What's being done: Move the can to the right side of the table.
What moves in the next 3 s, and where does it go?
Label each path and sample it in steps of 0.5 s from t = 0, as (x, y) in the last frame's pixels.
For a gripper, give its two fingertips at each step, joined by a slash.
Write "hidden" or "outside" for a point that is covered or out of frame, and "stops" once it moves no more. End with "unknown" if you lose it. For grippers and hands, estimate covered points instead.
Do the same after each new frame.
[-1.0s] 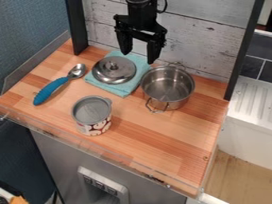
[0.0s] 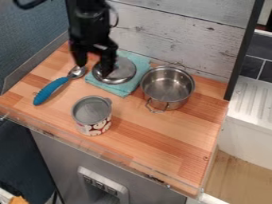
patterned can with gray lid: (92, 116) (92, 116) (96, 118) (114, 134) (147, 147) (159, 152) (165, 154)
black robot gripper: (81, 66)/(105, 77) (62, 83)/(85, 93) (50, 101)/(74, 112) (65, 113)/(92, 124) (91, 128)/(121, 139) (103, 118)/(133, 131) (110, 112)/(139, 126)

